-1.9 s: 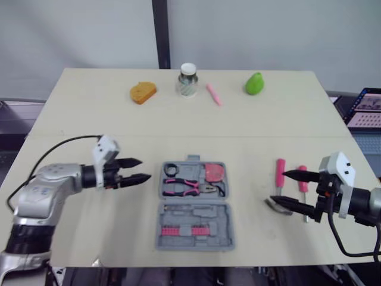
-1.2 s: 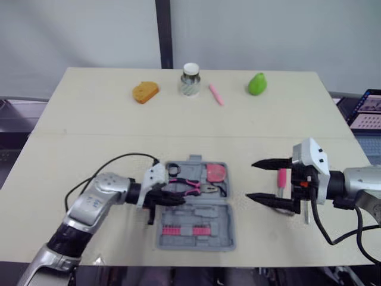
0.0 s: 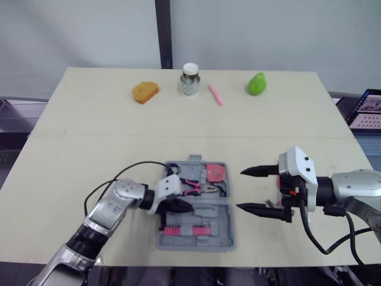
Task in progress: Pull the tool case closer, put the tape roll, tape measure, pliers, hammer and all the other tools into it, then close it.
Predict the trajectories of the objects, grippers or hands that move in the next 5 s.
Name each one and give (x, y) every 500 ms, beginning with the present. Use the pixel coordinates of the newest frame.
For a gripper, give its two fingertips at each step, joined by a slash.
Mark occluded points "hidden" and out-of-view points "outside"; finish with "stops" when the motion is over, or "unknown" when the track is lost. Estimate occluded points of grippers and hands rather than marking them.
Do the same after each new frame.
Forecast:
left gripper: (192, 207)/(193, 209) (192, 206)/(193, 208) (193, 207)/(194, 209) (192, 206)/(193, 208) (192, 206)/(194, 209) (193, 206)/(194, 209) (193, 206)/(194, 209) (192, 207)/(193, 209) (171, 201)/(175, 206) (87, 184)/(103, 198) (66, 186)/(85, 198)
right gripper: (240, 173)/(236, 205) (240, 173)/(236, 206) (240, 175)/(236, 206) (241, 174)/(237, 206) (242, 175)/(237, 207) (242, 174)/(237, 206) (242, 174)/(238, 206) (244, 172)/(238, 203) (266, 172)/(257, 199) (343, 187)/(323, 196) (349, 193)/(328, 199)

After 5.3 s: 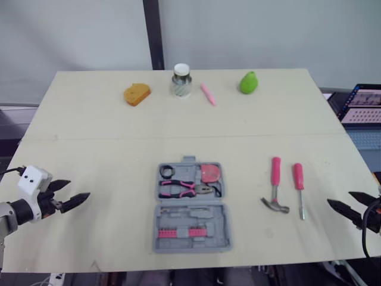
pink-handled hammer: (277, 187) (277, 187) (277, 187) (277, 187) (277, 187) (277, 187) (277, 187) (255, 180) (234, 173) (213, 194) (192, 215)
left gripper: (71, 181)/(90, 193) (127, 166)/(140, 185) (212, 169)/(214, 202) (226, 175)/(226, 207) (231, 177)/(232, 210) (234, 176)/(236, 210) (234, 175)/(236, 209) (194, 176)/(200, 207) (155, 177)/(164, 206) (142, 198)/(152, 229) (129, 220)/(139, 253)
right gripper: (348, 192)/(327, 199) (335, 185)/(311, 191) (299, 185)/(274, 188) (290, 193)/(277, 193) (285, 197)/(272, 196) (279, 197)/(270, 196) (277, 197)/(270, 196) (264, 189)/(258, 190) (250, 180)/(246, 184) (231, 195)/(229, 200) (212, 211)/(211, 217)

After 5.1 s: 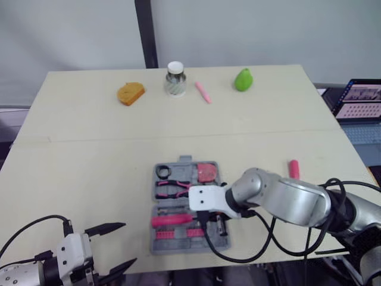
left gripper: (126, 224)/(137, 258) (126, 223)/(137, 256) (126, 222)/(138, 255) (127, 221)/(139, 254) (128, 219)/(140, 253) (129, 218)/(141, 251) (133, 215)/(146, 248) (138, 212)/(150, 244) (140, 208)/(152, 240) (135, 200)/(148, 229) (130, 192)/(144, 217)
right gripper: (208, 214)/(208, 220) (208, 215)/(207, 221) (208, 215)/(207, 221) (208, 216)/(207, 222) (209, 216)/(207, 225) (208, 214)/(205, 229) (199, 215)/(197, 226) (190, 217)/(189, 222) (188, 216)/(188, 218) (205, 208)/(204, 211) (221, 200)/(221, 203)

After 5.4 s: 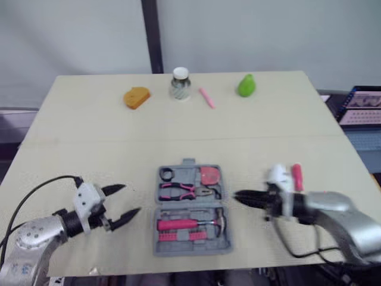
pink-handled screwdriver: (299, 189) (294, 187) (293, 187) (294, 187) (294, 189) (294, 191) (265, 202) (217, 220) (189, 236) (186, 242) (186, 246)
left gripper: (126, 185)/(141, 208) (73, 187)/(94, 201) (97, 184)/(114, 203) (163, 172)/(171, 201) (177, 173)/(184, 203) (191, 174)/(197, 205) (175, 194)/(181, 228) (137, 227)/(145, 264) (121, 243)/(129, 281) stops
right gripper: (235, 193)/(234, 197) (329, 198)/(310, 206) (345, 198)/(320, 201) (320, 189)/(297, 192) (310, 188)/(293, 191) (299, 187)/(290, 190) (265, 198)/(261, 202) (216, 217)/(214, 222) (188, 234)/(187, 239) (184, 240)/(183, 245) (182, 244)/(182, 249)

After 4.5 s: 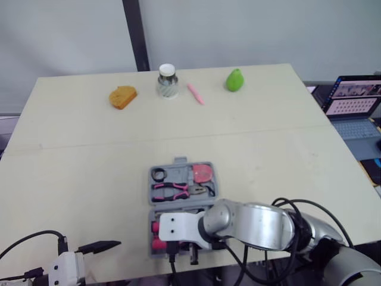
left gripper: (121, 242)/(130, 281) (122, 241)/(131, 280) (121, 241)/(130, 279) (122, 240)/(131, 279) (124, 238)/(133, 276) (127, 235)/(136, 272) (128, 234)/(137, 272) (130, 233)/(139, 271) (131, 232)/(140, 270) (132, 231)/(142, 268) (133, 228)/(143, 264)
right gripper: (184, 240)/(183, 245) (182, 244)/(182, 249) (182, 242)/(181, 253) (176, 235)/(172, 259) (176, 240)/(173, 256) (178, 248)/(178, 251) (179, 245)/(179, 248) (179, 242)/(179, 245) stops

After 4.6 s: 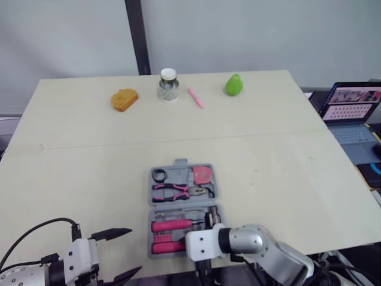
grey tool case: (185, 210) (184, 211) (184, 211) (183, 211) (183, 212) (184, 211) (188, 210) (186, 210) (188, 210) (186, 220) (185, 225)
pink-handled hammer: (186, 224) (186, 224) (185, 224) (184, 225) (184, 225) (185, 225) (188, 225) (187, 224) (189, 224) (187, 234) (186, 240)
pink-handled screwdriver: (186, 245) (186, 246) (186, 247) (185, 247) (185, 247) (185, 247) (188, 247) (188, 246) (189, 246) (188, 258) (187, 264)
left gripper: (133, 229)/(142, 266) (134, 228)/(143, 264) (135, 227)/(145, 263) (136, 227)/(145, 263) (136, 228)/(146, 264) (136, 224)/(146, 258) (133, 201)/(144, 227) (148, 198)/(149, 200) (156, 206)/(157, 207) (153, 216)/(154, 218) (152, 221)/(153, 223)
right gripper: (179, 240)/(179, 242) (179, 241)/(179, 243) (181, 242)/(181, 244) (182, 244)/(182, 247) (181, 248)/(181, 250) (185, 242)/(185, 245) (211, 205)/(210, 207) (238, 201)/(236, 203) (223, 203)/(222, 204) (220, 209)/(219, 211) (217, 214)/(216, 216)

